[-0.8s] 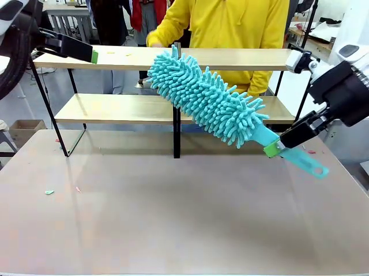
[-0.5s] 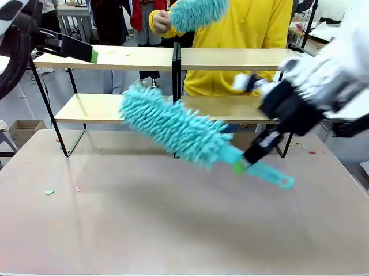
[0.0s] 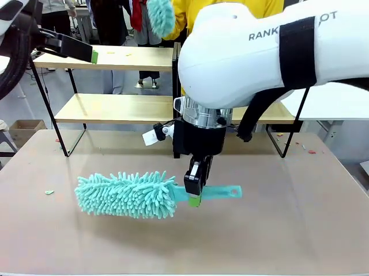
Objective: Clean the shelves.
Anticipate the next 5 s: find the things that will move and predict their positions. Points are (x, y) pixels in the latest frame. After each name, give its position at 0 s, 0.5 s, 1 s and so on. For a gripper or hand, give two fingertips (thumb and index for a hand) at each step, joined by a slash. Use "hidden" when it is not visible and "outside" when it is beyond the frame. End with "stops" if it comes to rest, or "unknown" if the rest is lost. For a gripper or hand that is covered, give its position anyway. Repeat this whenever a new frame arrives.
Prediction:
teal microfiber duster: (145, 194) (143, 182) (136, 170) (127, 158) (119, 151) (116, 164) (113, 178) (117, 164) (135, 171) (220, 162) (225, 150)
teal microfiber duster: (161, 15) (144, 31) (117, 32) (87, 30) (70, 29) (102, 35) (134, 41) hidden hidden hidden hidden
yellow paper scrap: (111, 53) (111, 53) hidden hidden hidden hidden (39, 186) stops
yellow paper scrap: (128, 55) (128, 55) hidden hidden hidden hidden (59, 203) stops
hand on the left: (163, 17)/(159, 20) (150, 15)/(143, 14) outside outside outside outside (113, 39)/(111, 44) outside outside (150, 128)/(147, 131) outside
robot's right gripper: (195, 202)/(193, 205) (188, 197)/(186, 199) (161, 180)/(158, 181) (148, 176)/(144, 177) (136, 165)/(133, 166) (132, 172)/(129, 173) (145, 190)/(143, 191) (159, 178)/(157, 179) (181, 184)/(180, 186) (269, 191)/(268, 193) (257, 202)/(257, 204)

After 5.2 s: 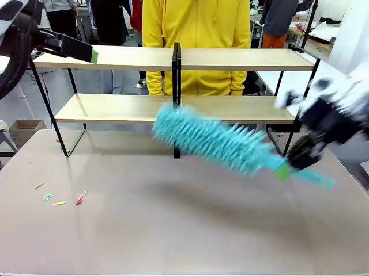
teal microfiber duster: (227, 145) hidden hidden hidden hidden (359, 16) (289, 140) (257, 185) (247, 197) (245, 207) (247, 209)
robot's left gripper: (96, 58)/(60, 47) (96, 58)/(60, 47) (96, 58)/(60, 47) (96, 58)/(60, 47) (96, 58)/(60, 47) (104, 63)/(70, 53) (120, 121)/(100, 127) (105, 131)/(102, 147) (95, 152)/(100, 164) (99, 153)/(103, 163) (100, 150)/(104, 160)
robot's right gripper: (269, 184)/(269, 186) outside outside outside outside outside (368, 178)/outside (321, 201)/(324, 204) (302, 195)/(304, 199) (300, 183)/(303, 193) (339, 146)/(348, 154)

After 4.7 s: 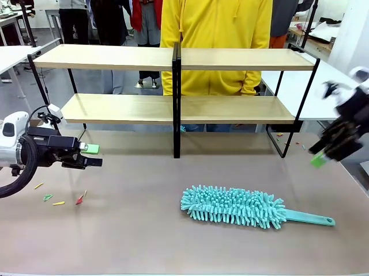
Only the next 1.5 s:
robot's right gripper: (309, 158)/(310, 169) (359, 152)/outside (348, 152)/(364, 156) (350, 152)/(365, 155)

